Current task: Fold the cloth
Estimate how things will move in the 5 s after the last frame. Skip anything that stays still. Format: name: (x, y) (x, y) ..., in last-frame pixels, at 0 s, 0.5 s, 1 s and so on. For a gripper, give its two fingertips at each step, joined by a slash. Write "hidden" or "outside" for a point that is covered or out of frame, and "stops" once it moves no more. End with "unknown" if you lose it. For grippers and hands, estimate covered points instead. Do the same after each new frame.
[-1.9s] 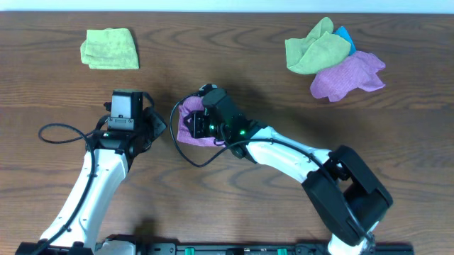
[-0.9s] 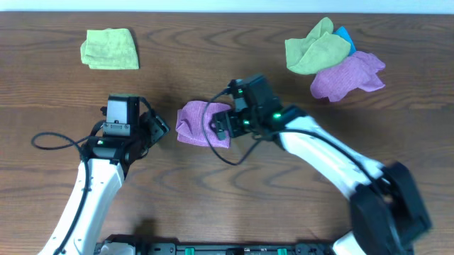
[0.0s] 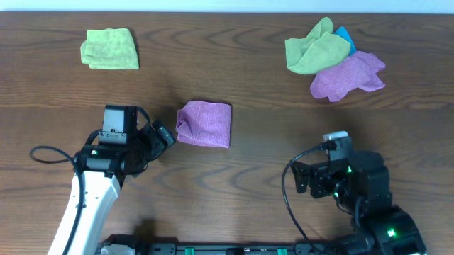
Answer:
folded purple cloth: (204, 124) (204, 124) (204, 124) (209, 123) (212, 114) (199, 82) (151, 27) (134, 23) (127, 17) (117, 26) (110, 30)
robot's left gripper: (148, 155)/(172, 135) (155, 153)/(177, 132) (176, 147)/(193, 124) (192, 137)/(203, 119) (207, 116)/(207, 116) (196, 73)/(197, 73) (147, 23)/(147, 22) (128, 14)/(128, 13) (125, 13)/(126, 12) (112, 23)/(112, 23) (103, 30)/(103, 30)

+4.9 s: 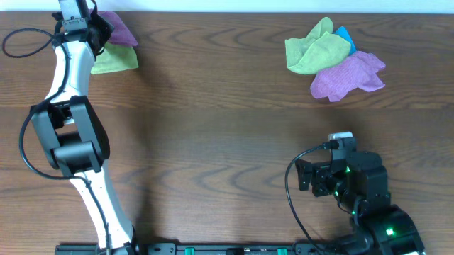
folded purple cloth: (111, 30) (109, 31) (106, 35) (102, 38) stops
robot's left gripper: (103, 30)/(103, 29) (102, 36)/(102, 35) (94, 46)/(95, 46) (84, 60)/(102, 36) (85, 68)/(104, 45) (90, 66)/(112, 40) (116, 77)/(140, 54) (138, 77)/(170, 65) (129, 60)/(165, 50) (122, 104)/(156, 94) (109, 156)/(140, 143)

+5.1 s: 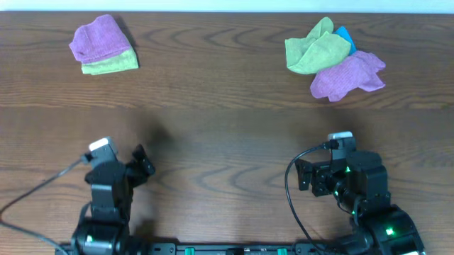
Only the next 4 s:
robot's left gripper: (110, 161)/(141, 148) (104, 184)/(137, 173) (100, 192)/(133, 181) (104, 186)/(137, 177) (117, 179)/(151, 181) stops
robot's right gripper: (296, 160)/(332, 155) (296, 161)/(332, 156) (296, 161)/(332, 156) (296, 161)/(332, 156) (296, 161)/(332, 156) (296, 161)/(332, 156) (316, 177)/(353, 178) (324, 173)/(362, 177) (324, 173)/(362, 177)

